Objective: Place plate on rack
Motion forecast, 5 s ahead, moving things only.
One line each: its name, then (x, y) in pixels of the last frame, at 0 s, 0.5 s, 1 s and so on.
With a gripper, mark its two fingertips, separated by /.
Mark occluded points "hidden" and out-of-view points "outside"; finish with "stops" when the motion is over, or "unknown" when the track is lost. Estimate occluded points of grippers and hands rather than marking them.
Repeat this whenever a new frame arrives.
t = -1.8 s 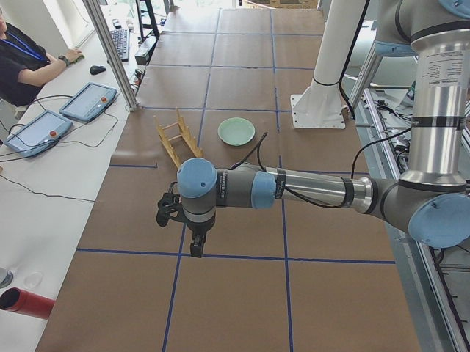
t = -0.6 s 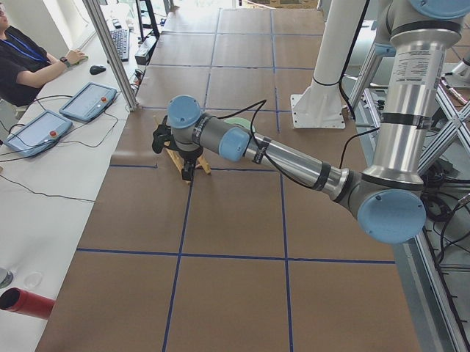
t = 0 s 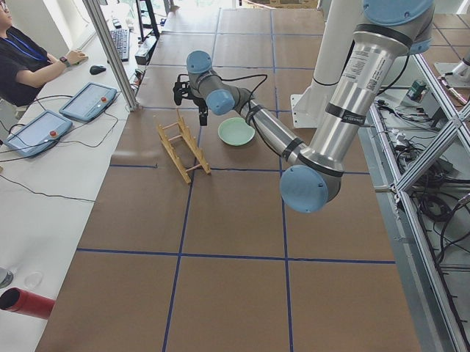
light green plate: (236, 131) (236, 131) (236, 131) (236, 131) (236, 131) (237, 130) (238, 127) (238, 125) (230, 100) (218, 66) (188, 66)
robot gripper: (203, 125)/(203, 122) (215, 112)/(215, 109) (219, 114)/(220, 110) (222, 118)/(223, 114) (226, 122)/(227, 117) (228, 120)/(230, 116) (230, 116)/(232, 112) (233, 113)/(234, 109) (226, 85)/(228, 82) (215, 50)/(217, 48) (184, 51)/(186, 49)

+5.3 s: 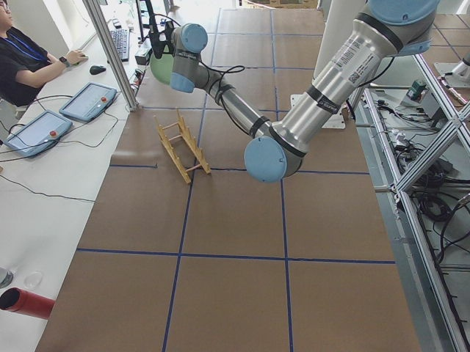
light green plate: (168, 65) (159, 84) (158, 96) (160, 101) (161, 105) (166, 111) (168, 114) stops
robot gripper: (164, 51)/(166, 50) (157, 71)/(159, 70) (157, 82)/(160, 81) (159, 87)/(161, 86) (161, 92)/(163, 91) (166, 98)/(168, 97) (166, 101)/(169, 99) (166, 102)/(169, 100) (168, 125)/(172, 122) (174, 158)/(177, 154) (180, 190)/(182, 187)

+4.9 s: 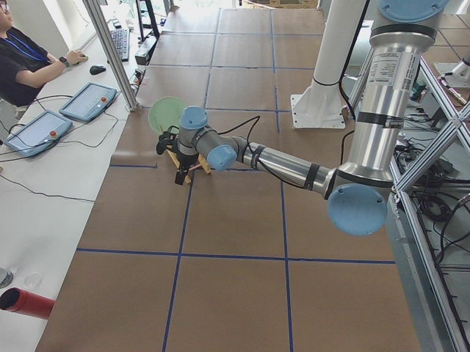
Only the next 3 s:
robot gripper: (178, 184)/(181, 180) (187, 215)/(189, 211) (195, 247)/(197, 243) (199, 257)/(200, 253) stops

